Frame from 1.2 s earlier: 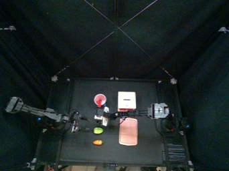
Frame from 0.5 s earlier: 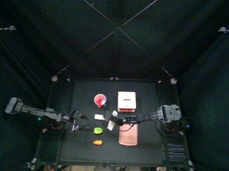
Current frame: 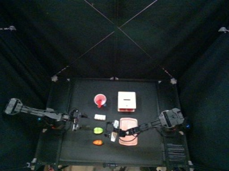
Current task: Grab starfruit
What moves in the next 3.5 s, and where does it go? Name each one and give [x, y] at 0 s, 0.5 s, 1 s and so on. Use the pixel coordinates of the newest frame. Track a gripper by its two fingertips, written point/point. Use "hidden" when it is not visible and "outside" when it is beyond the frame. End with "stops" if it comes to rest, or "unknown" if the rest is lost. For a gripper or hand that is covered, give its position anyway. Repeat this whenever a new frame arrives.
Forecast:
robot's right gripper: [103, 133]/[105, 125] [100, 134]/[102, 126] [98, 136]/[100, 128] [98, 136]/[99, 128] [97, 134]/[99, 126] stops

